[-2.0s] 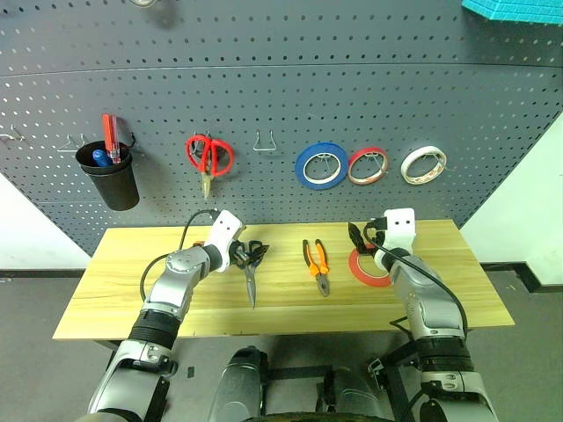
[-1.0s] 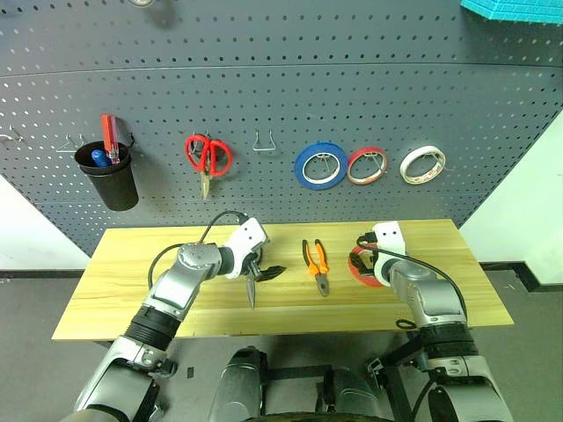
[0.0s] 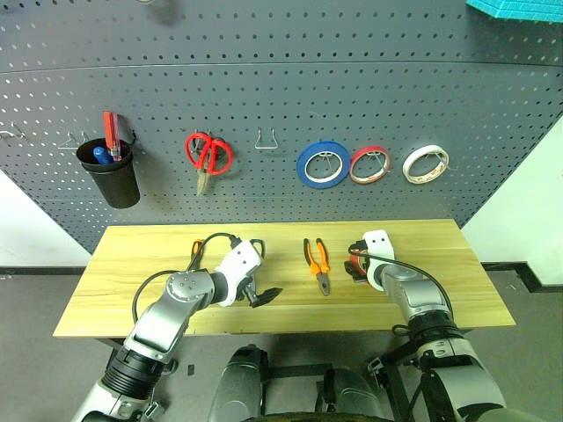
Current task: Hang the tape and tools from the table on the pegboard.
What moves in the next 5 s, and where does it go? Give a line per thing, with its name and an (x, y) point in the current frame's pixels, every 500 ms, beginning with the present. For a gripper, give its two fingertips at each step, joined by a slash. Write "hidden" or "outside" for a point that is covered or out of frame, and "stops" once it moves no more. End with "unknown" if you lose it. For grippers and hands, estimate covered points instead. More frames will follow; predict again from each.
wide red tape roll: (372, 266) (376, 265) (376, 265) (380, 264) (396, 260) (408, 239) (409, 210) (411, 181) (403, 172) (391, 172) (390, 170)
left gripper: (252, 266)/(283, 288) (251, 262)/(282, 284) (251, 255)/(281, 277) (253, 246)/(281, 270) (266, 231)/(288, 258) (282, 224)/(301, 256) (283, 213)/(305, 244) (283, 201)/(308, 232) (282, 192)/(308, 225) (280, 189)/(306, 222) (278, 188)/(304, 221)
right gripper: (345, 262)/(378, 254) (344, 263)/(377, 255) (351, 266)/(370, 262) (359, 268)/(368, 265) (373, 264)/(381, 262) (385, 247)/(394, 244) (383, 220)/(394, 217) (382, 194)/(394, 189) (373, 183)/(387, 179) (364, 183)/(376, 179) (361, 179)/(373, 176)

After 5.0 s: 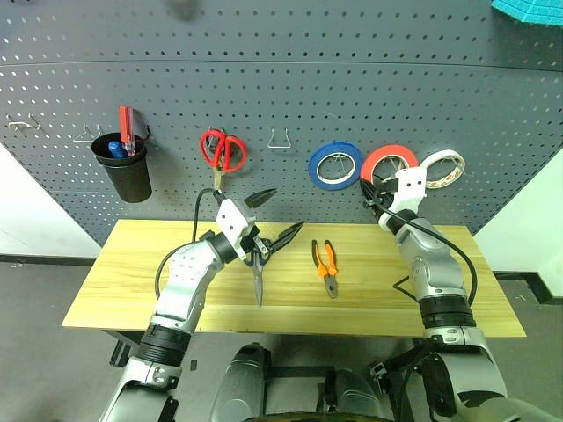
wide red tape roll: (390, 170) (385, 171) (391, 173) (394, 173) (395, 171) (397, 168) (398, 167) (398, 166) (400, 164) stops
left gripper: (278, 188)/(304, 221) (277, 190)/(304, 222) (275, 193)/(301, 225) (269, 218)/(293, 245) (252, 256)/(281, 280) (254, 260)/(285, 284) (255, 261)/(286, 284) (255, 261)/(285, 285) stops
right gripper: (361, 179)/(373, 176) (349, 186)/(384, 179) (337, 200)/(371, 185) (321, 246)/(355, 234) (316, 256)/(347, 249) (296, 268)/(329, 260) (305, 261)/(338, 255) (312, 255)/(344, 249) (318, 256)/(349, 251) (324, 259)/(348, 254) (327, 262)/(342, 259)

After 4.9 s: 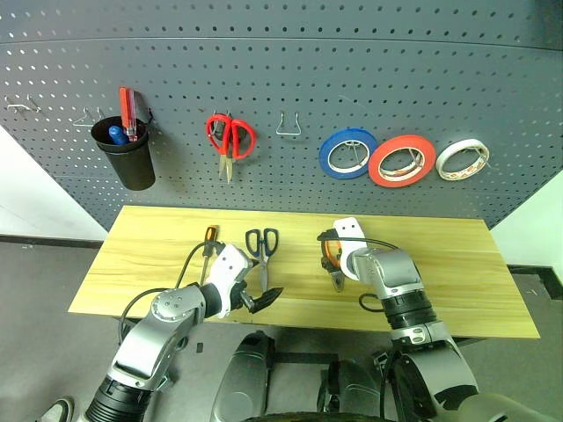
wide red tape roll: (402, 161) (402, 161) (406, 162) (411, 163) (416, 164) (424, 166) (430, 167) (432, 169) (434, 170) (437, 170) (439, 171)
orange and black pliers: (333, 263) (334, 259) (333, 244) (334, 224) (326, 173) (315, 100) (297, 54) (302, 58) (307, 61) (313, 67) (320, 72)
dark blue scissors: (263, 258) (263, 258) (264, 257) (268, 257) (271, 256) (275, 256) (277, 256) (279, 256) stops
left gripper: (259, 261)/(284, 288) (259, 259)/(284, 286) (257, 245)/(282, 271) (253, 223)/(282, 248) (245, 210)/(277, 235) (235, 204)/(269, 225) (230, 198)/(265, 218) stops
right gripper: (326, 263)/(342, 259) (330, 261)/(342, 257) (327, 249)/(341, 244) (326, 232)/(343, 223) (313, 182)/(337, 172) (298, 111)/(328, 100) (277, 65)/(310, 54) (284, 65)/(314, 58) (289, 67)/(317, 62) (295, 77)/(321, 72) (301, 83)/(327, 79)

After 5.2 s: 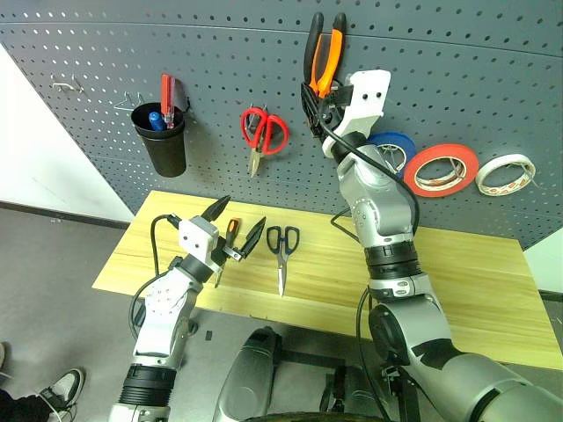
orange and black pliers: (322, 73) (324, 49) (328, 57) (333, 63) (336, 69) (341, 75) (340, 90) (337, 105) (335, 112) (336, 112) (340, 112)
right gripper: (303, 84)/(329, 80) (302, 61)/(334, 60) (307, 69)/(337, 68) (312, 73)/(341, 72) (315, 78)/(343, 77) (321, 83)/(348, 82) (321, 98)/(348, 96) (317, 111)/(348, 107) (312, 112)/(359, 106) (323, 124)/(362, 117) (340, 146)/(377, 138)

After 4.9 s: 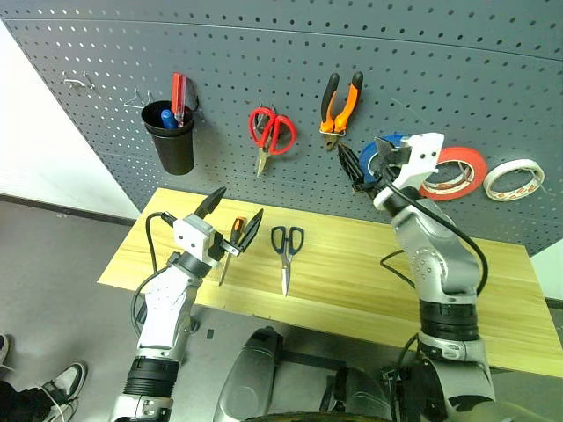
wide red tape roll: (449, 174) (453, 176) (454, 177) (455, 179) (454, 180) (453, 181) (453, 181) (451, 180) (442, 178) (431, 175) (428, 174)
orange and black pliers: (339, 112) (344, 113) (345, 114) (346, 116) (346, 117) (346, 118) (346, 118) (344, 118) (335, 118) (324, 119) (321, 119)
dark blue scissors: (287, 255) (289, 255) (290, 255) (291, 256) (291, 257) (290, 258) (288, 258) (286, 258) (282, 255) (277, 249) (287, 237)
left gripper: (226, 186)/(263, 208) (226, 190)/(262, 209) (238, 202)/(272, 214) (259, 219)/(292, 225) (266, 237)/(298, 242) (270, 251)/(299, 255) (278, 255)/(293, 257) (281, 257)/(288, 258) (278, 257)/(284, 258) (274, 255)/(279, 256) (281, 245)/(286, 246)
right gripper: (339, 144)/(376, 137) (337, 165)/(371, 152) (323, 191)/(352, 171) (316, 200)/(344, 178) (317, 219)/(343, 195) (318, 235)/(343, 209) (314, 236)/(340, 211) (312, 236)/(338, 211) (310, 232)/(337, 207) (310, 226)/(338, 201) (309, 226)/(336, 200)

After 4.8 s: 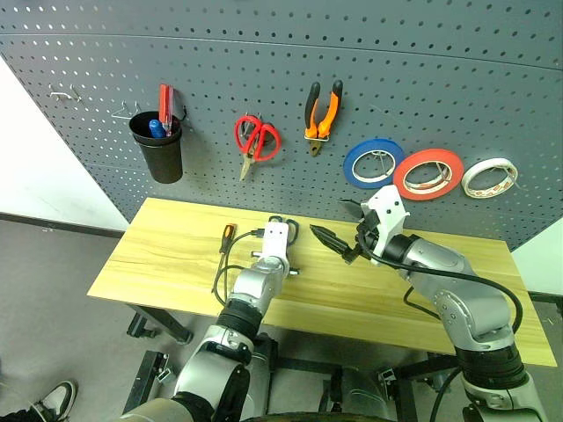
dark blue scissors: (279, 244) (300, 225) (321, 206) (322, 190) (309, 176) (279, 165) (264, 161) (255, 157) (248, 156) (247, 154) (252, 157)
left gripper: (274, 251)/(279, 252) (292, 234)/(297, 236) (310, 217)/(315, 219) (309, 201)/(315, 204) (294, 186)/(301, 189) (268, 178)/(276, 181) (255, 176)/(262, 178) (246, 174)/(253, 175) (241, 172)/(248, 174) (239, 169)/(246, 171) (225, 168)/(253, 176)
right gripper: (310, 225)/(338, 200) (308, 227)/(334, 201) (307, 228)/(331, 202) (313, 224)/(337, 196) (324, 215)/(348, 185) (337, 201)/(363, 171) (340, 200)/(365, 169) (342, 201)/(368, 171) stops

